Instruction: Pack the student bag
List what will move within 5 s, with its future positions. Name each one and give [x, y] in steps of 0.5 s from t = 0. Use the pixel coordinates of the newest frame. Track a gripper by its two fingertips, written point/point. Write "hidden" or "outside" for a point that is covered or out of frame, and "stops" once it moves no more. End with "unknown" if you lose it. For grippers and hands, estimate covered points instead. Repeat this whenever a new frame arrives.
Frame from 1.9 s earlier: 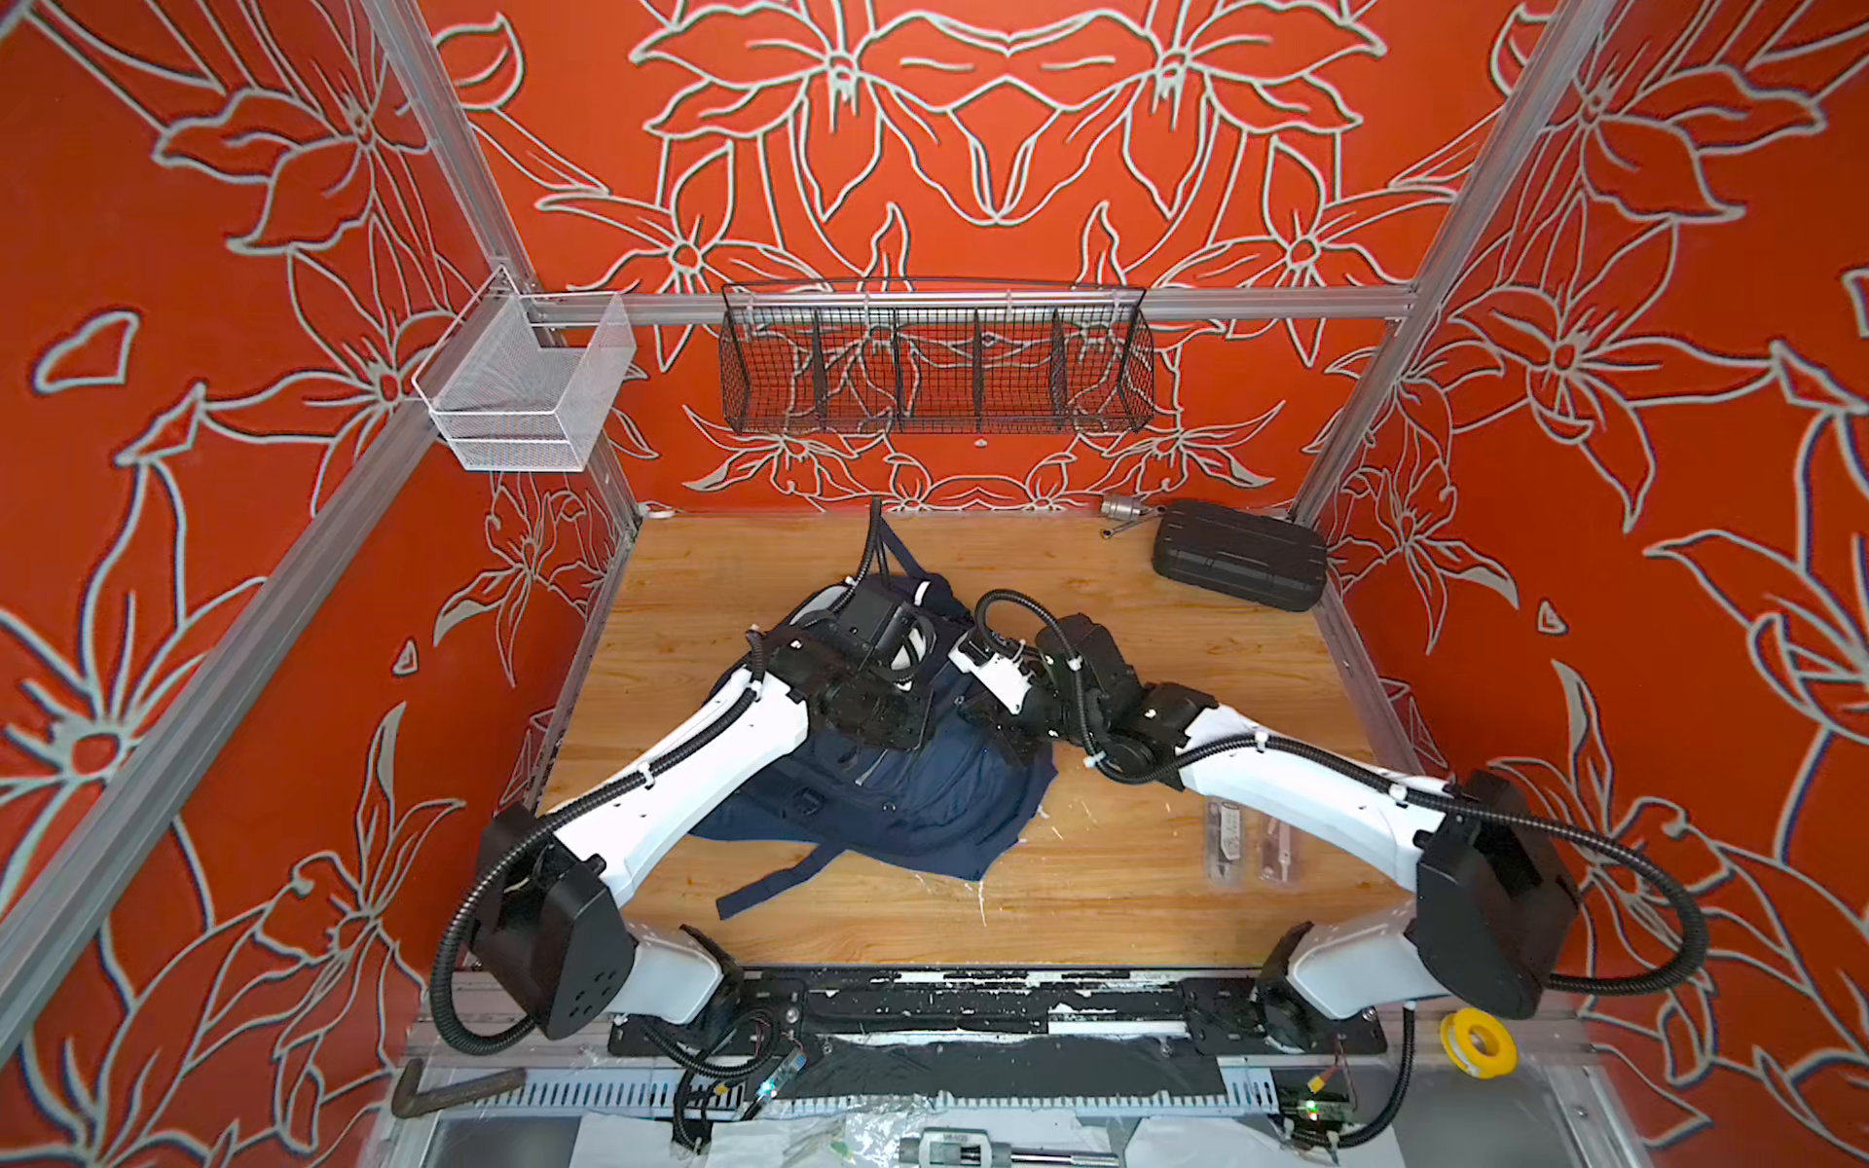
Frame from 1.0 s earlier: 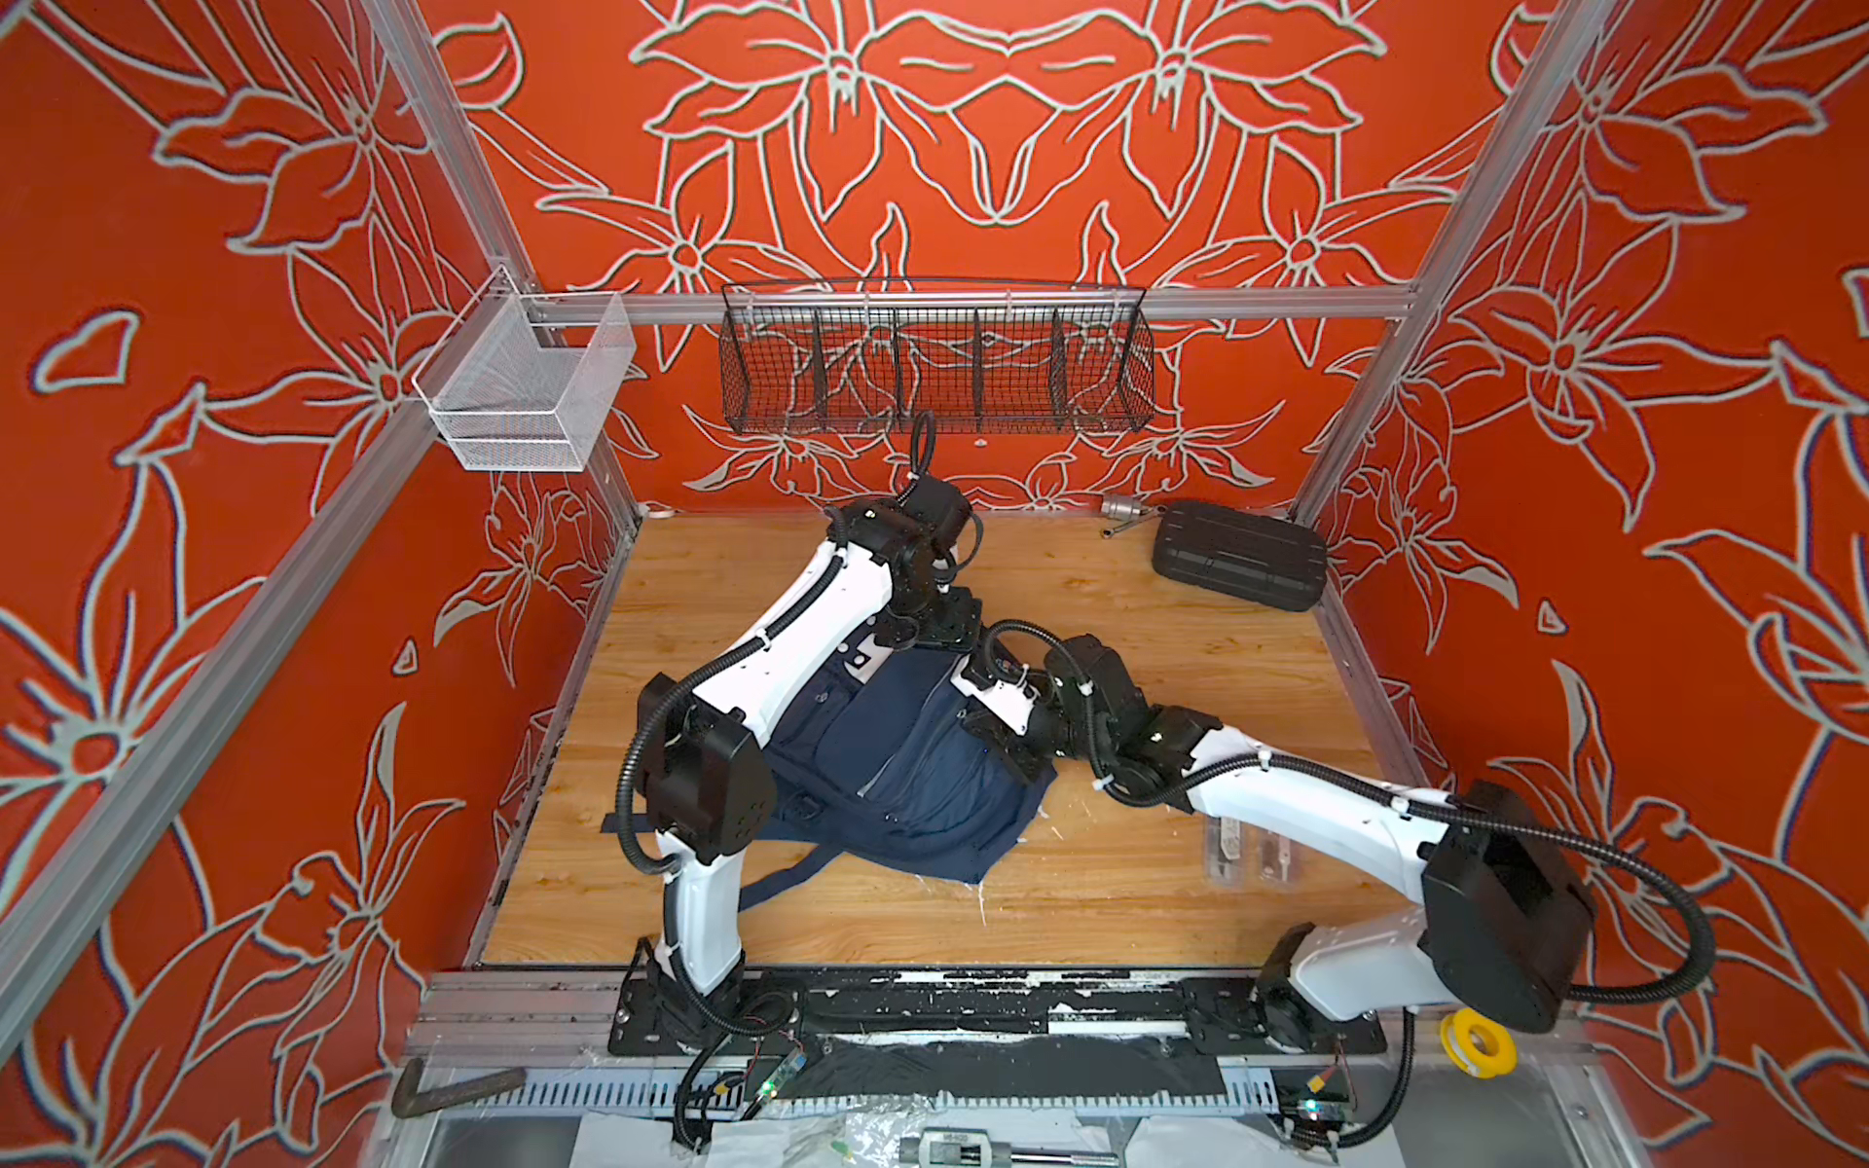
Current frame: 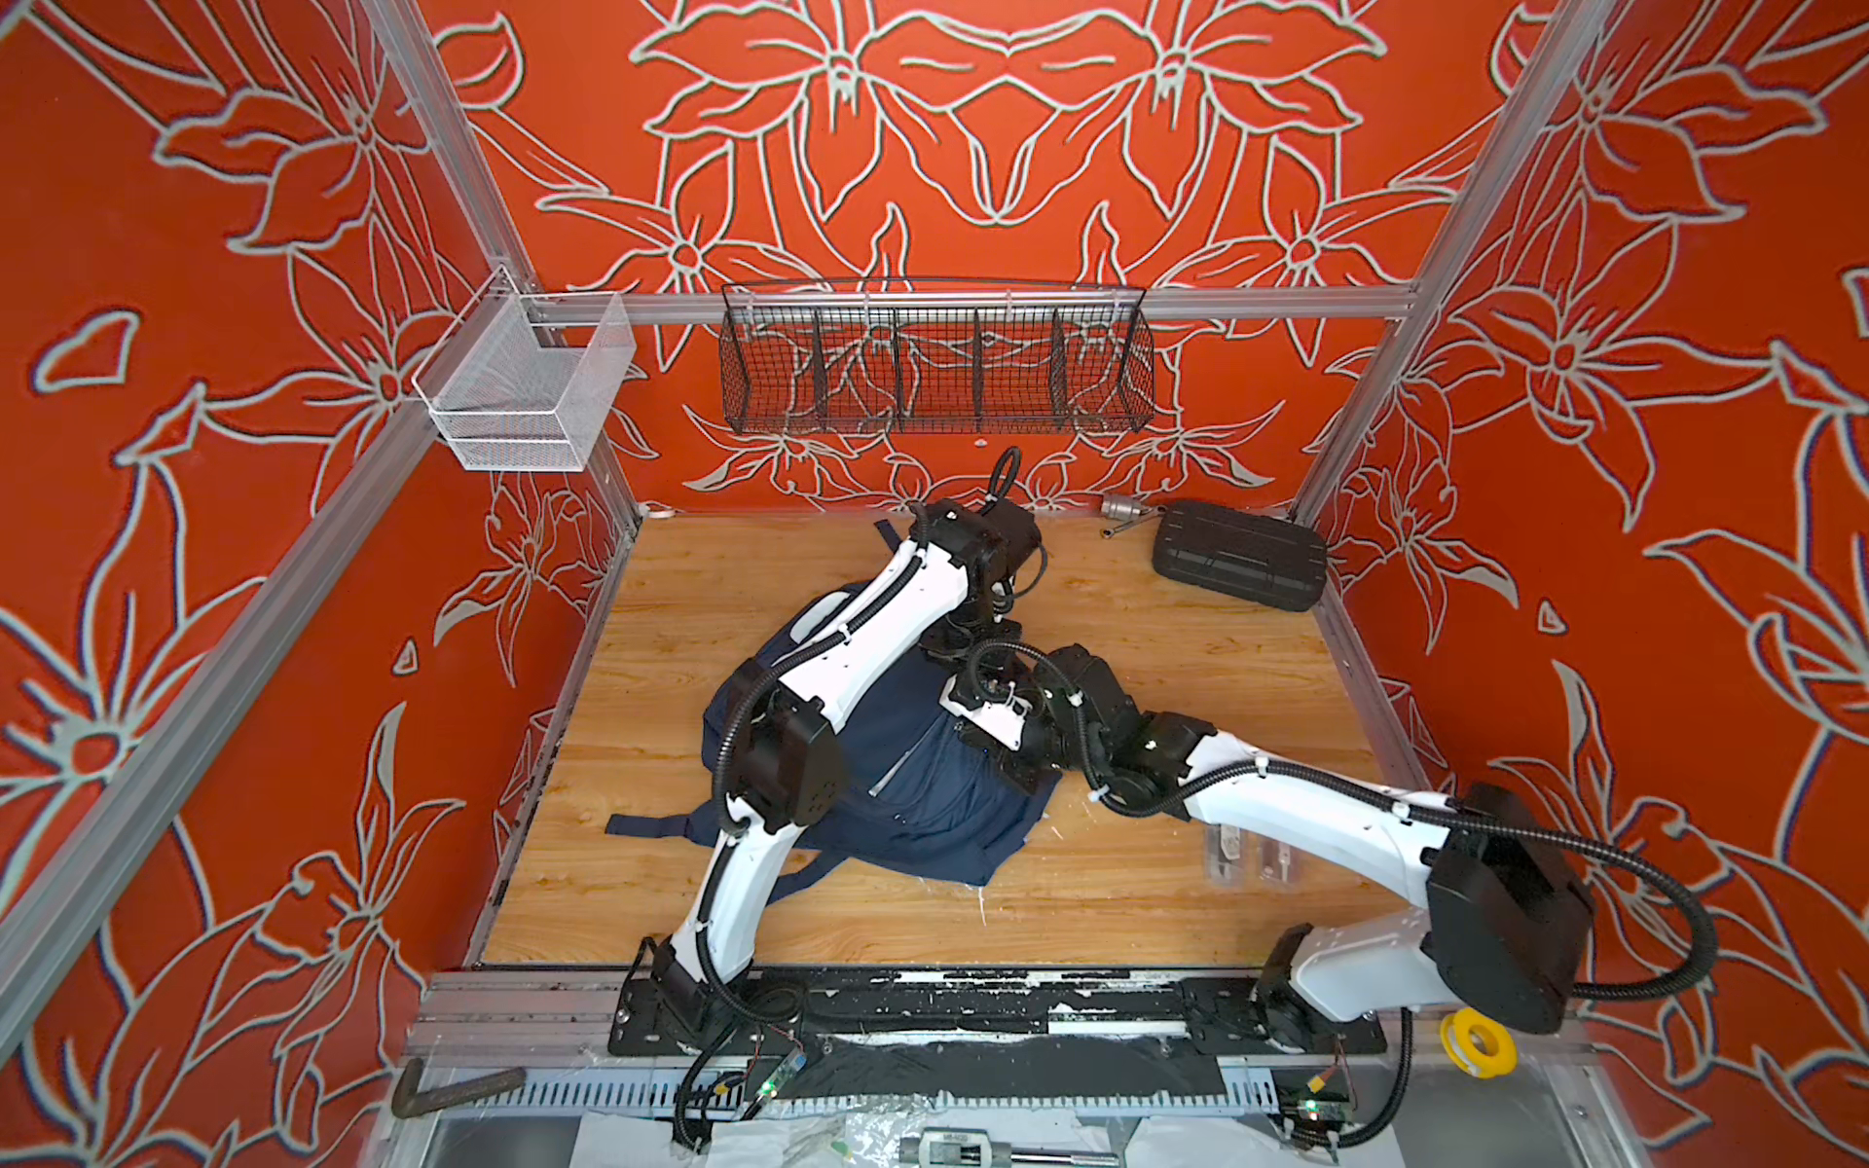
navy blue backpack: [882, 733] [885, 721] [876, 721] [870, 721] [873, 721] [879, 719] [894, 712] [905, 709] [914, 708] stops
robot's left gripper: [978, 679]/[979, 680] [965, 639]/[966, 639] [929, 594]/[968, 584] [907, 639]/[957, 649] [916, 703]/[961, 725] [957, 691]/[958, 691] [956, 658]/[958, 658] [946, 670]/[947, 669] [980, 635]/[981, 634] stops
robot's right gripper: [958, 741]/[959, 738] [933, 770]/[934, 767] [937, 772]/[938, 769] [943, 769]/[944, 766] [946, 772]/[947, 769] [952, 754]/[953, 750] [941, 728]/[942, 725] [970, 732]/[971, 729] [983, 709]/[985, 706] [953, 721]/[955, 718] [932, 733]/[942, 719]

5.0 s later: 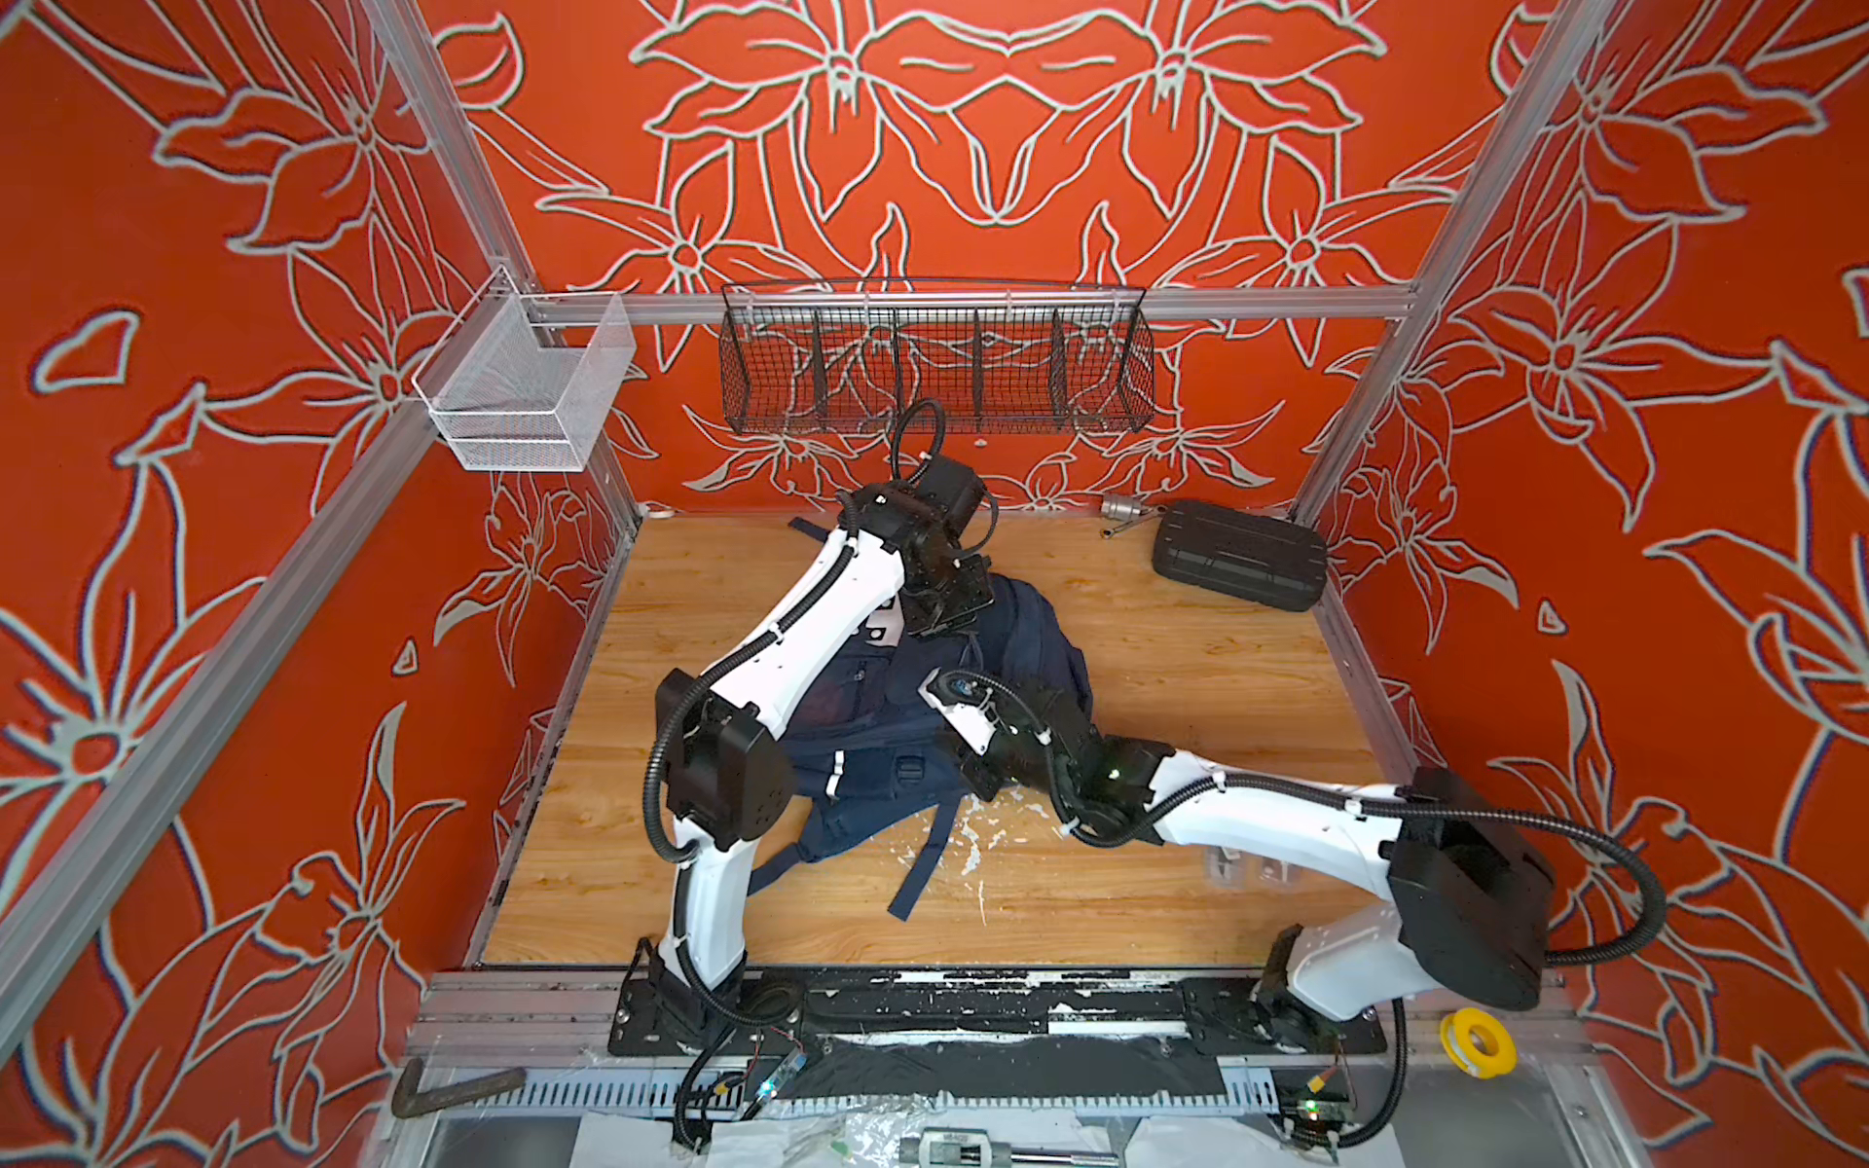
clear plastic case with dark contents: [1224, 838] [1224, 838] [1224, 838] [1224, 838] [1224, 838] [1217, 836] [1199, 816] [1180, 793] [1123, 750] [1047, 698] [996, 683]
robot's left gripper: [975, 628]/[976, 628] [926, 657]/[927, 657] [914, 673]/[952, 676] [970, 630]/[1023, 643] [992, 624]/[1044, 642] [970, 614]/[1024, 636] [926, 693]/[974, 715] [945, 706]/[992, 729] [957, 690]/[958, 690] [922, 668]/[923, 669] [931, 664]/[932, 664]
robot's right gripper: [930, 742]/[943, 722] [997, 715]/[1032, 675] [1088, 688]/[1142, 671] [1143, 724]/[1214, 737] [1175, 788]/[1245, 818] [1178, 811]/[1234, 837] [1175, 806]/[1208, 822] [1163, 764]/[1193, 780] [1150, 745]/[1180, 762] [1054, 670]/[1082, 682] [936, 668]/[960, 684]

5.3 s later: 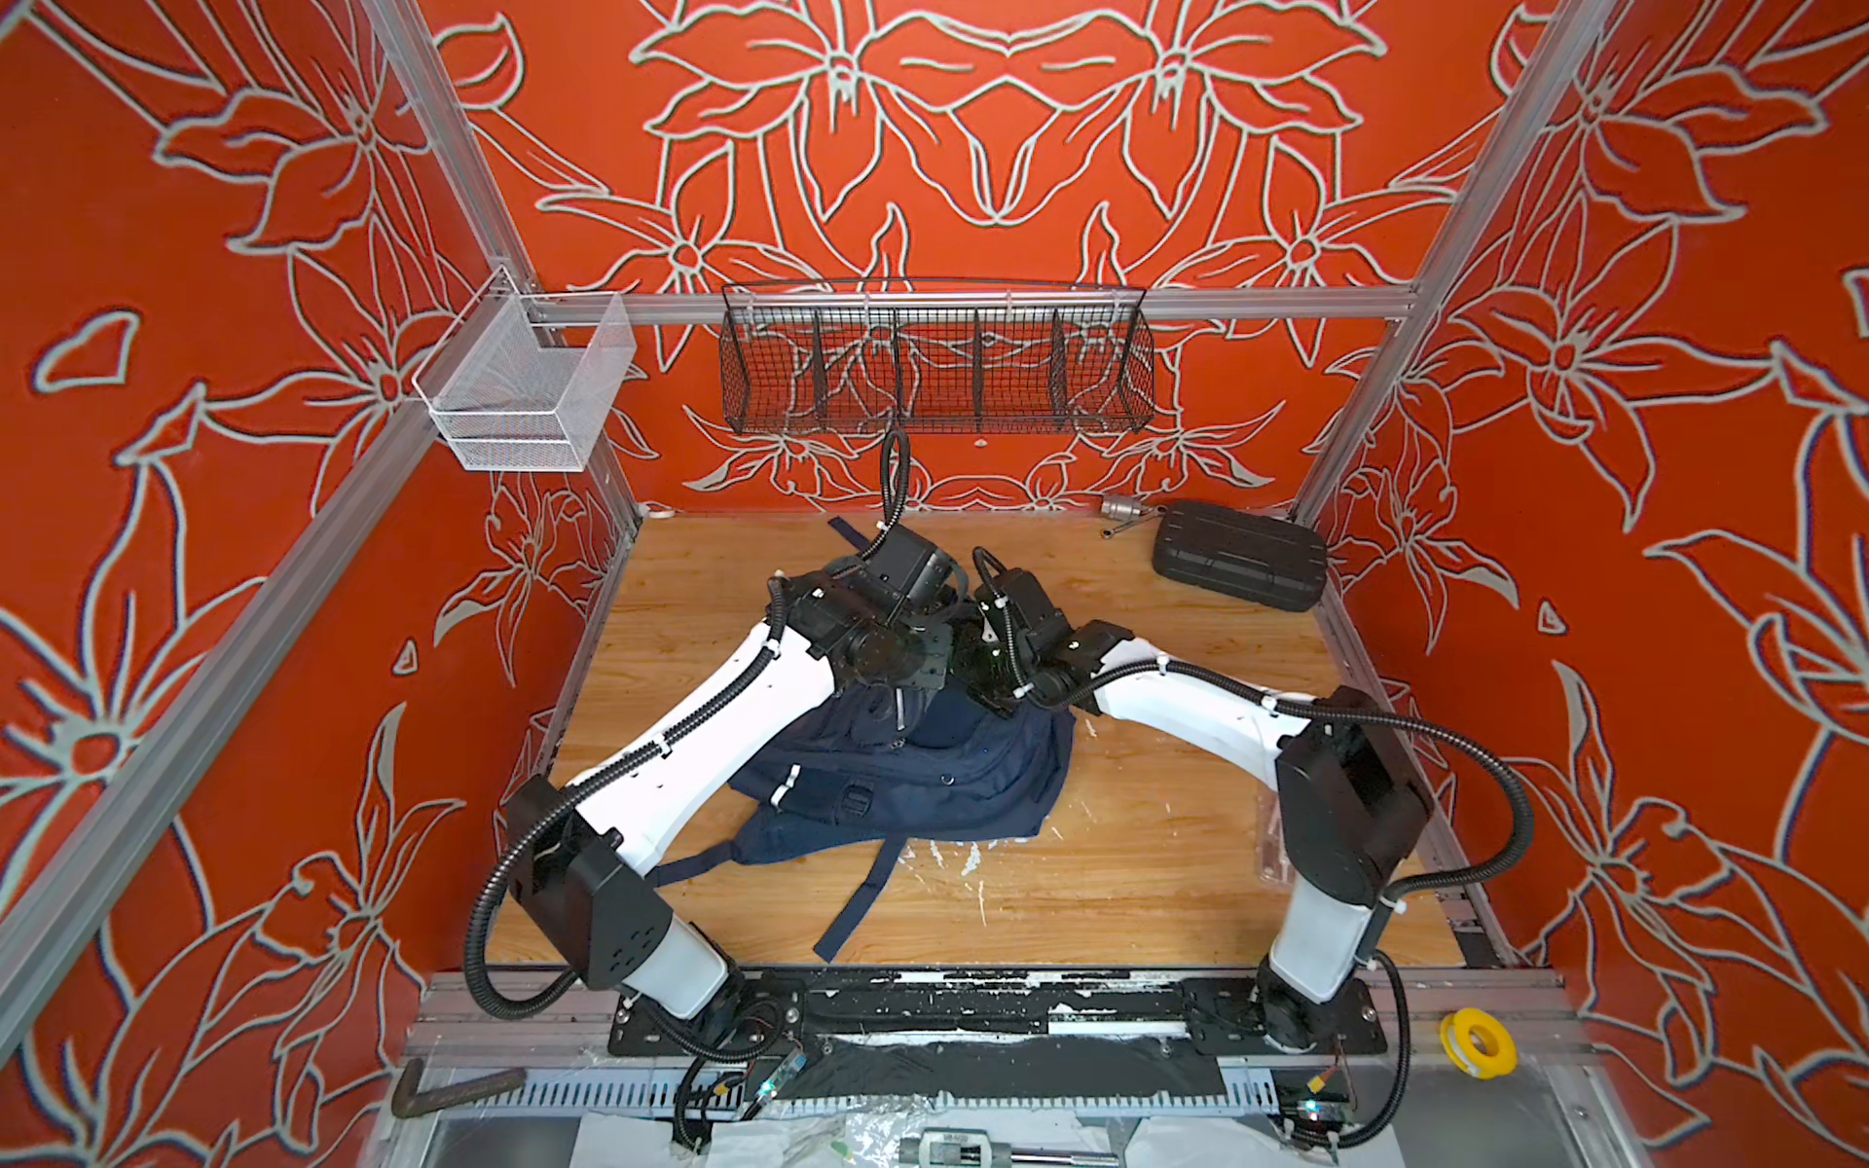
clear plastic case with pink contents: [1279, 832] [1279, 832] [1279, 832] [1279, 832] [1279, 832] [1270, 829] [1241, 808] [1212, 787] [1159, 761] [1070, 728] [981, 695]
robot's right gripper: [910, 661]/[960, 693] [963, 670]/[1025, 687] [982, 670]/[1038, 666] [1173, 694]/[1243, 722] [1251, 778]/[1312, 837] [1243, 787]/[1299, 846] [1233, 803]/[1276, 846] [1189, 775]/[1220, 800] [1156, 726]/[1181, 747] [1025, 632]/[1045, 647] [963, 676]/[1002, 701]

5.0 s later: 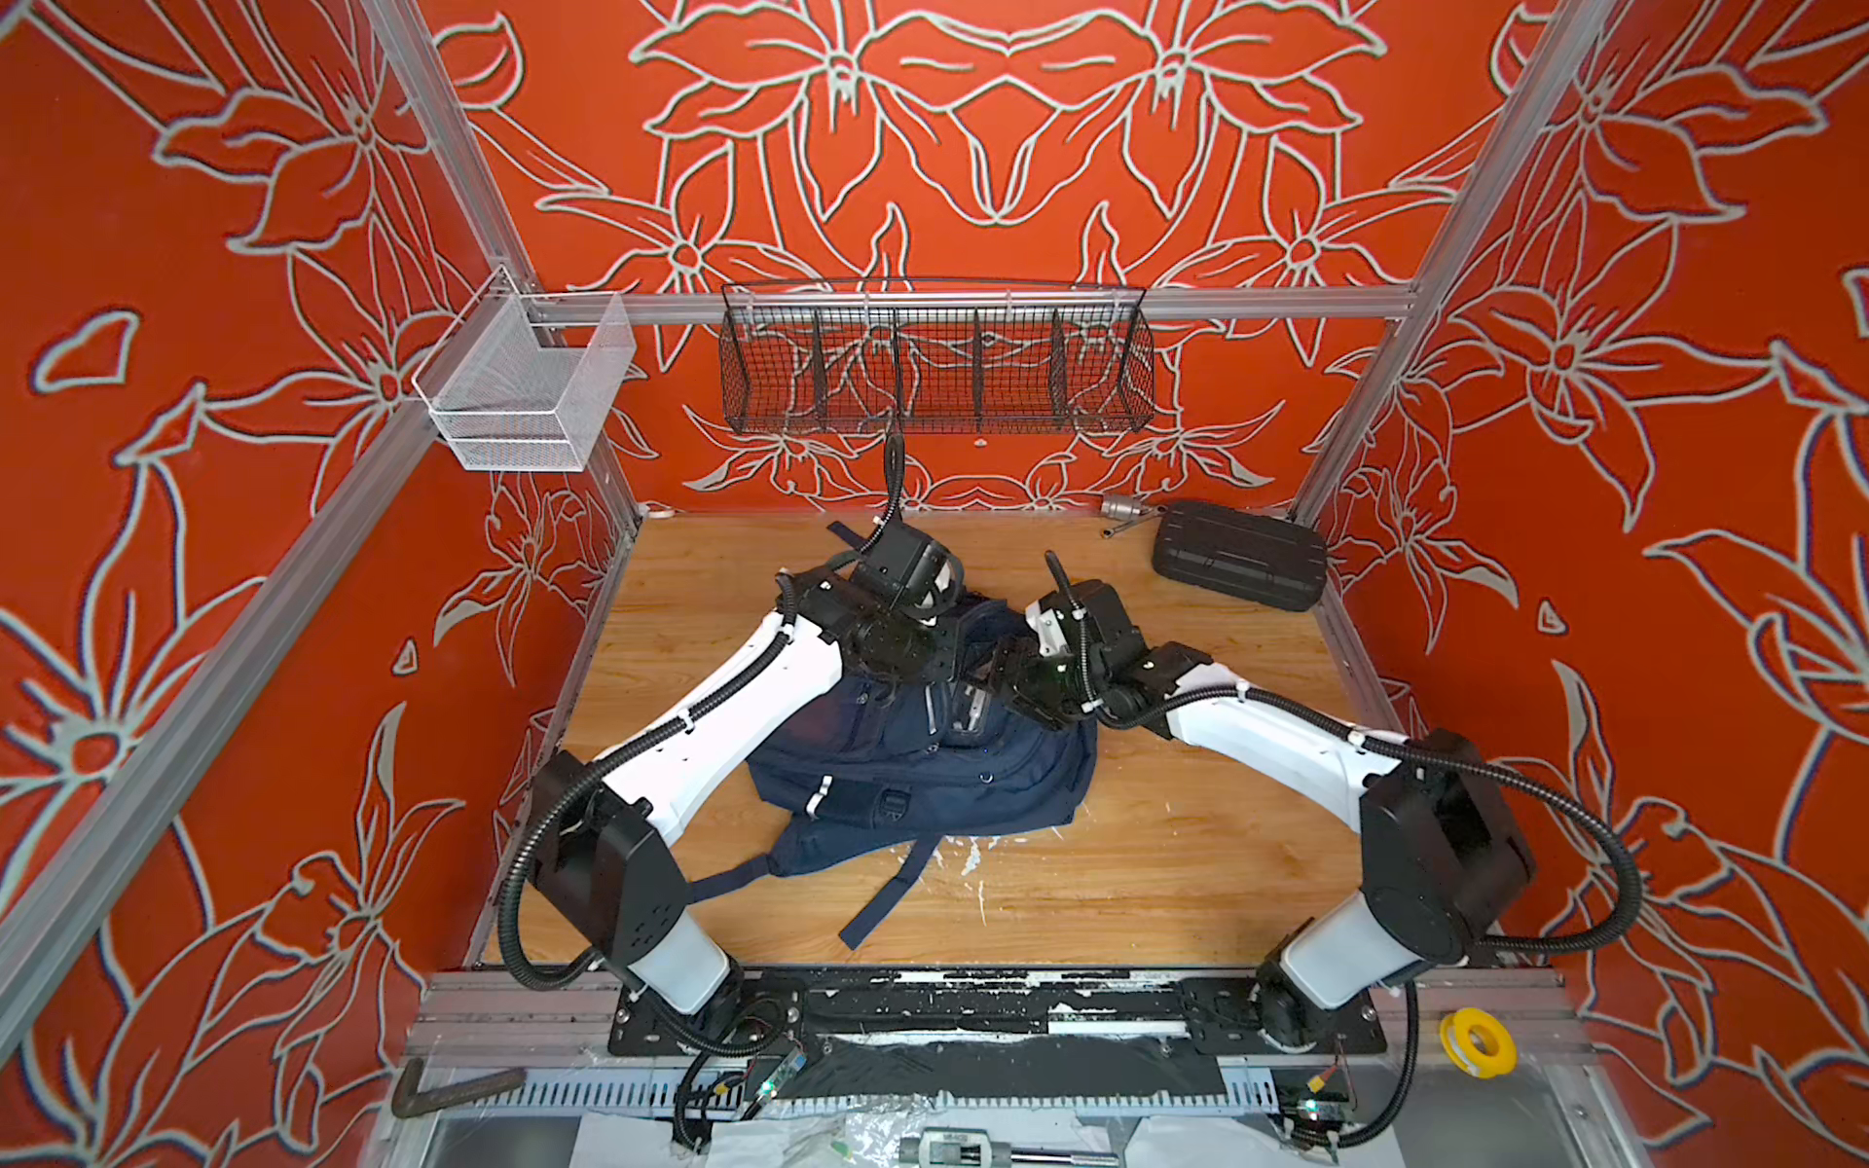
navy blue backpack: [923, 718] [923, 718] [923, 714] [923, 710] [923, 710] [930, 707] [946, 718] [954, 731] stops
robot's left gripper: [947, 663]/[948, 663] [951, 665]/[965, 666] [895, 638]/[953, 688] [890, 707]/[908, 774] [903, 712]/[900, 768] [910, 730]/[908, 751] [947, 727]/[947, 727] [964, 723]/[964, 724] [987, 726]/[987, 726] stops
robot's right gripper: [963, 676]/[1002, 701] [1017, 643]/[1071, 660] [1058, 683]/[1118, 696] [1046, 696]/[1100, 710] [1044, 696]/[1096, 706] [1043, 706]/[1090, 709] [1071, 704]/[1092, 697] [1027, 757]/[1046, 742] [1022, 729]/[1044, 713] [1022, 729]/[1053, 710] [1049, 724]/[1071, 715]

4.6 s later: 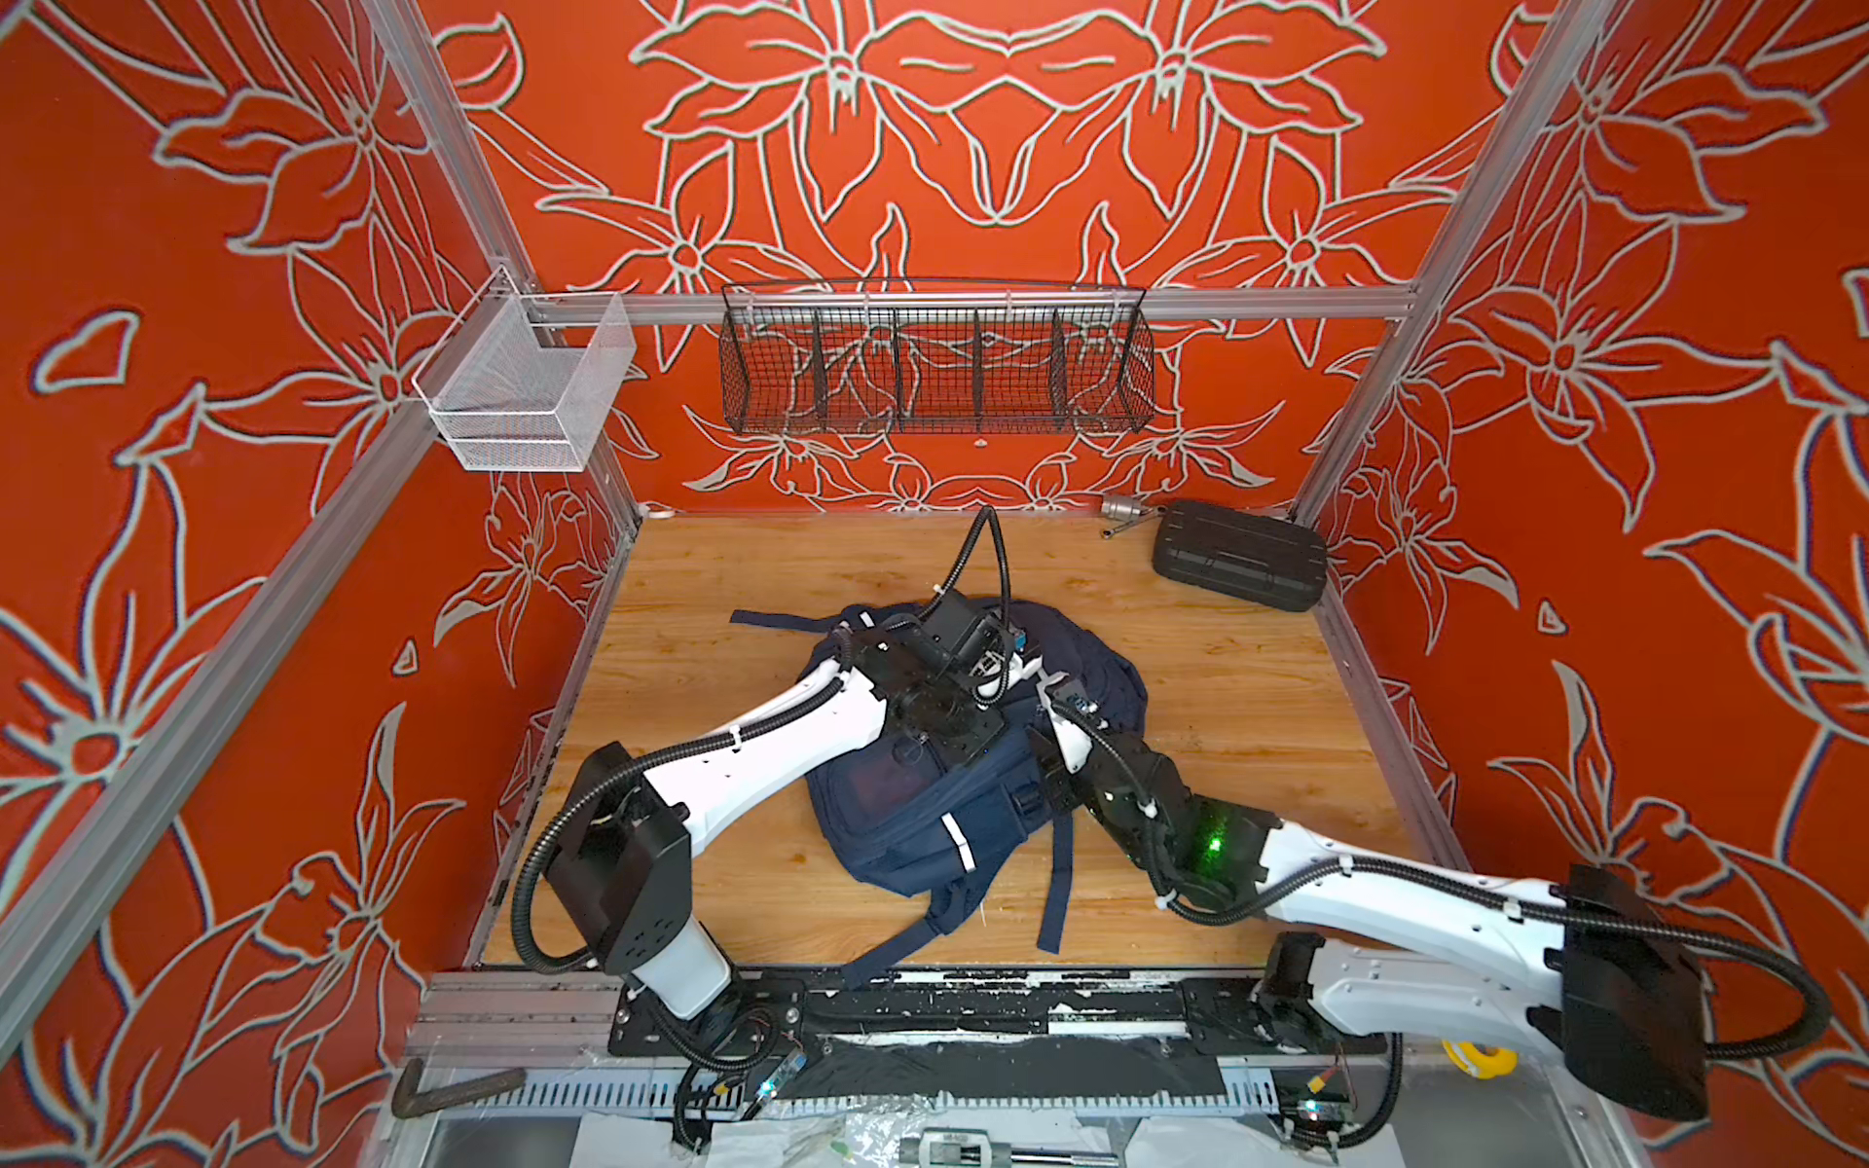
robot's right gripper: [1027, 728]/[1058, 711] [1056, 727]/[1075, 720] [1049, 737]/[1072, 721] [1042, 728]/[1061, 710] [1059, 717]/[1081, 700] [1057, 725]/[1085, 701] [1064, 715]/[1090, 694] [1046, 745]/[1068, 721] [1029, 743]/[1042, 726] stops

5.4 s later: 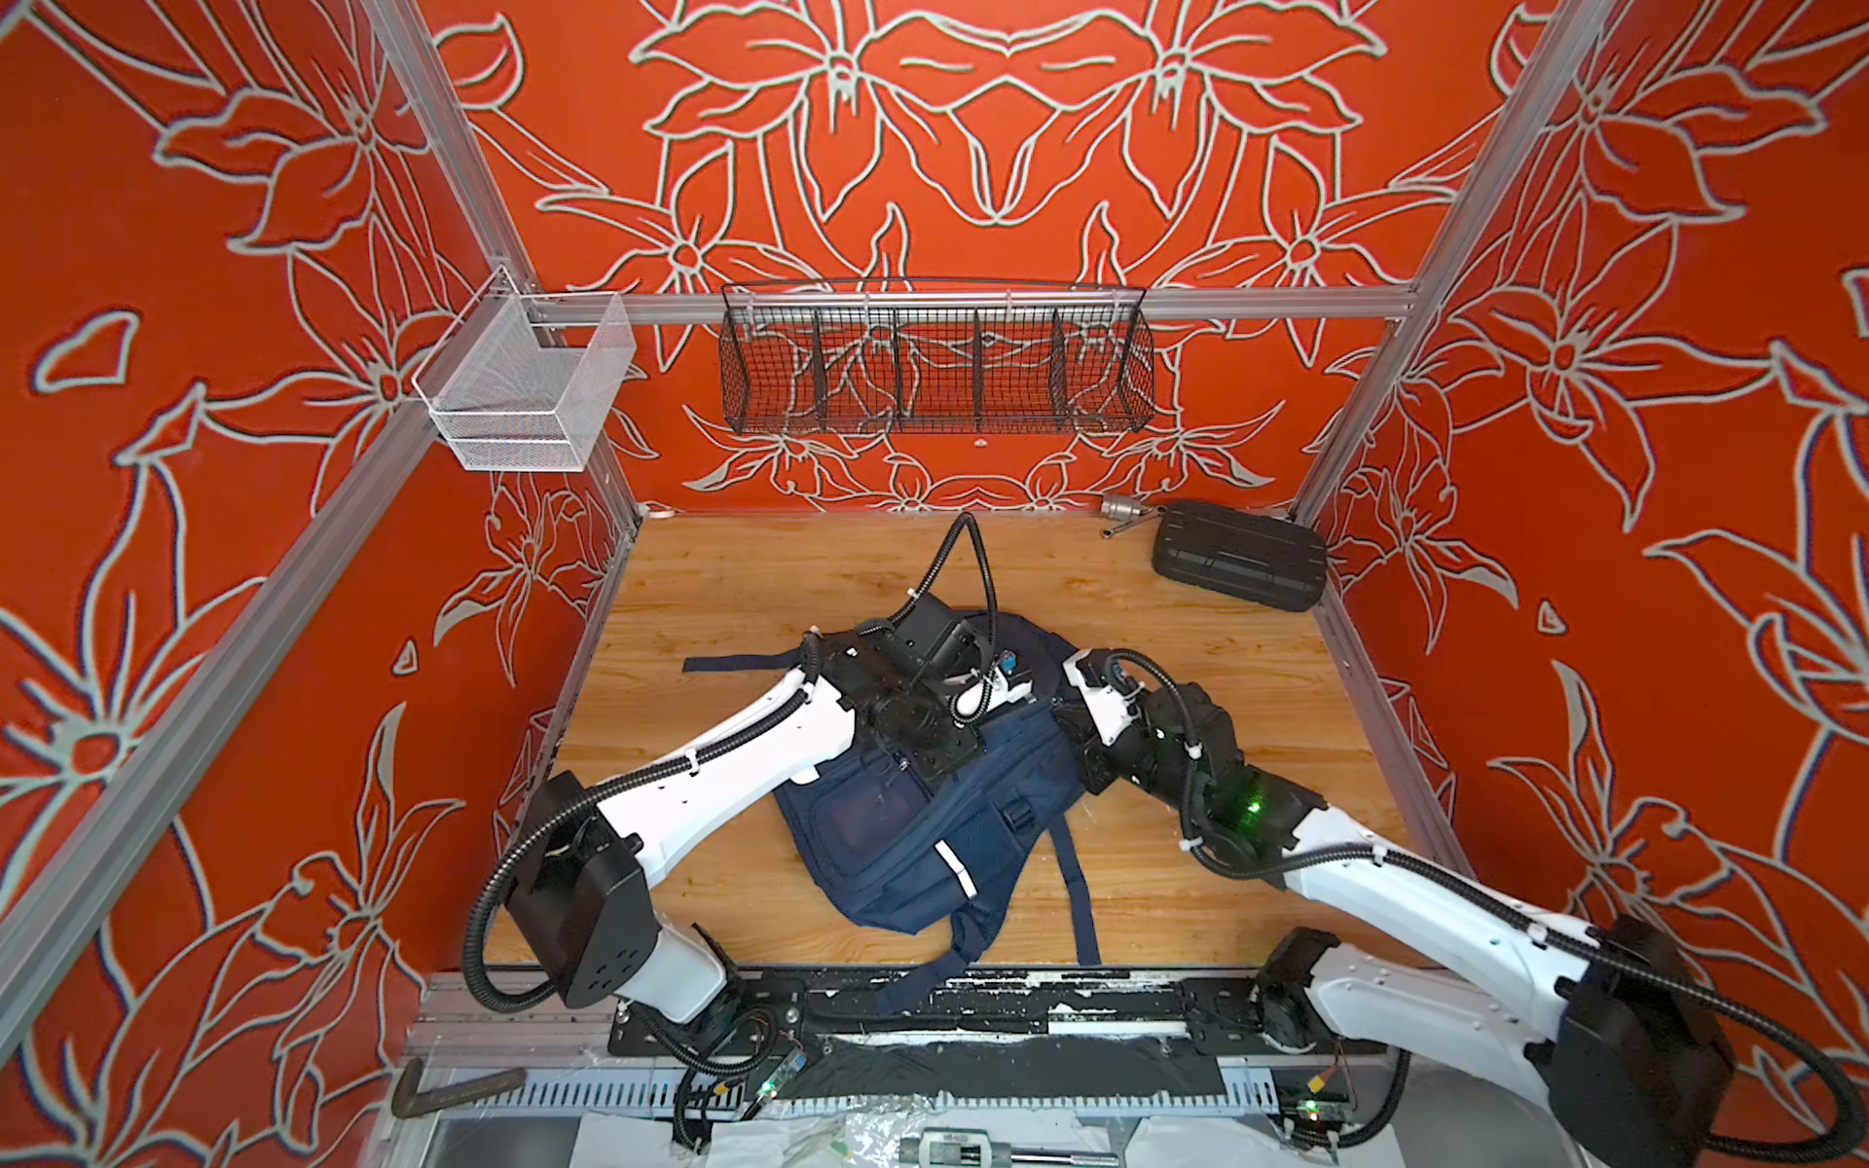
navy blue backpack: [940, 765] [946, 747] [952, 728] [958, 710] [956, 707] [954, 704] [952, 701] [971, 697] [987, 698] stops
robot's left gripper: [971, 742]/[971, 743] [972, 705]/[972, 706] [943, 677]/[961, 712] [932, 655]/[992, 636] [982, 729]/[998, 677] [993, 713]/[993, 712] [965, 711]/[965, 710] [964, 675]/[966, 675] [907, 679]/[932, 648] [961, 742]/[982, 701] [997, 715]/[998, 713]

